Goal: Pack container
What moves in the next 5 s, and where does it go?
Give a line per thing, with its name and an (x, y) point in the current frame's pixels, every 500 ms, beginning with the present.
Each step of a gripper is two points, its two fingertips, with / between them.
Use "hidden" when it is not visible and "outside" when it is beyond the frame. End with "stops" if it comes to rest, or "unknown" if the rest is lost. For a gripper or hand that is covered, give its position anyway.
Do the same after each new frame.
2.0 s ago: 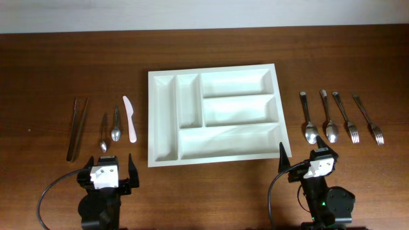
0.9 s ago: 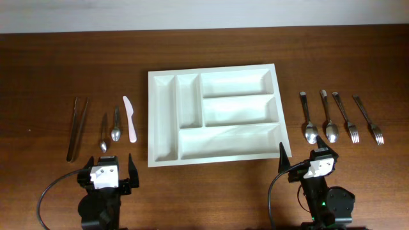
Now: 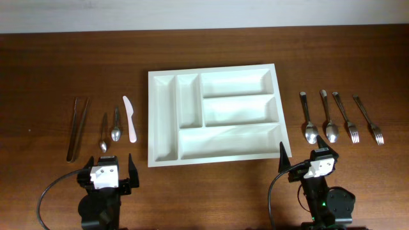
large metal spoon: (309, 119) (309, 119) (309, 119) (309, 119) (309, 119) (309, 119) (309, 119) (309, 120) (310, 120) (307, 114) (293, 86)
robot's right gripper: (282, 143)/(316, 137) (294, 129)/(332, 125) (306, 86)/(343, 76) (293, 98)/(322, 87) (309, 94)/(340, 87) (325, 91)/(357, 89) (308, 111)/(325, 110) (298, 120)/(310, 118) (307, 120)/(310, 119) (310, 119)/(310, 119) (304, 84)/(304, 84)

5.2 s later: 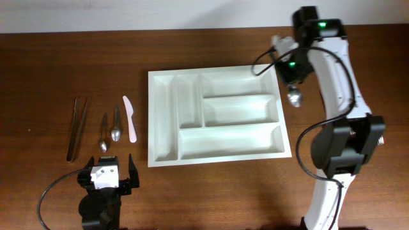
large metal spoon: (287, 74) (256, 90) (239, 103) (243, 113) stops
large metal spoon: hidden hidden (329, 118) (329, 118) hidden (329, 118) (329, 118) (321, 101) (313, 83) (288, 67) (249, 88)
robot's right gripper: (284, 81)/(284, 81) (241, 91)/(241, 91) (239, 111)/(239, 111) (244, 118)/(244, 108) (270, 81)/(289, 67) (329, 91)/(350, 87) (322, 117)/(337, 115) (321, 122)/(330, 120) (325, 121)/(325, 121) (289, 66)/(289, 66) (246, 91)/(246, 91)

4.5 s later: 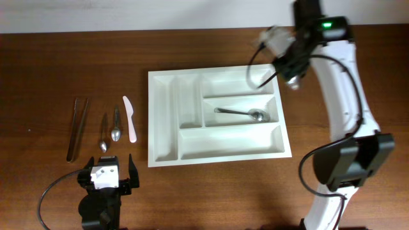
large metal spoon: (282, 66) (246, 90) (239, 109) (238, 115) stops
metal fork: hidden (346, 118) (346, 118) (346, 118) (346, 118) (347, 118) (347, 118) (345, 117) (320, 94) (292, 74) (238, 79)
robot's right gripper: (283, 67)/(283, 67) (245, 93)/(245, 93) (242, 113)/(242, 113) (241, 112)/(250, 93) (324, 87)/(347, 81) (342, 115)/(360, 114) (341, 121)/(357, 119) (340, 126)/(352, 125) (344, 117)/(344, 117) (290, 75)/(290, 75) (239, 80)/(239, 80)

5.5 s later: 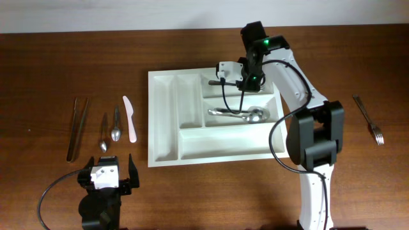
robot's right gripper: (239, 86)/(239, 86) (234, 91)/(237, 73) (298, 80)/(326, 72) (360, 90)/(387, 97) (384, 96)/(408, 118) (380, 105)/(395, 129) (376, 119)/(374, 139) (378, 118)/(374, 136) (373, 127)/(371, 134) (373, 121)/(369, 139) (377, 131)/(381, 150)

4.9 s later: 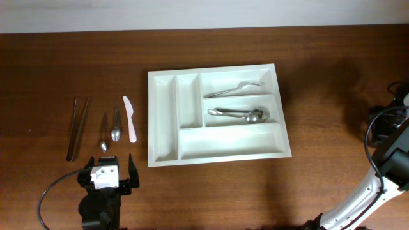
metal fork: hidden hidden hidden hidden hidden hidden hidden (355, 105) (326, 79) (308, 57) (265, 58)
robot's right gripper: (372, 128)/(374, 147) outside outside outside outside outside (406, 143)/(406, 143) (347, 106)/(347, 107) (315, 89)/(315, 89) (312, 55)/(312, 55) (258, 60)/(258, 60)

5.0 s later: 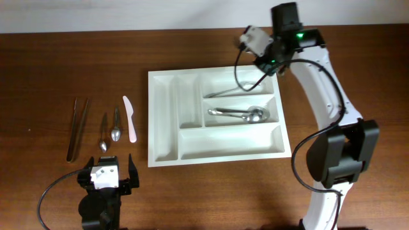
metal fork: (265, 58) (237, 66) (239, 79) (238, 87) stops
robot's left gripper: (94, 158)/(129, 155) (94, 158)/(129, 155) (94, 158)/(129, 156) (94, 158)/(129, 156) (94, 158)/(129, 156) (94, 158)/(129, 155) (88, 154)/(125, 150) (72, 136)/(114, 135) (84, 125)/(120, 129) (87, 127)/(116, 130) (91, 136)/(107, 134)
robot's right gripper: (258, 60)/(258, 60) (240, 68)/(240, 67) (242, 82)/(242, 82) (237, 70)/(251, 45) (299, 37)/(332, 32) (304, 36)/(336, 33) stops

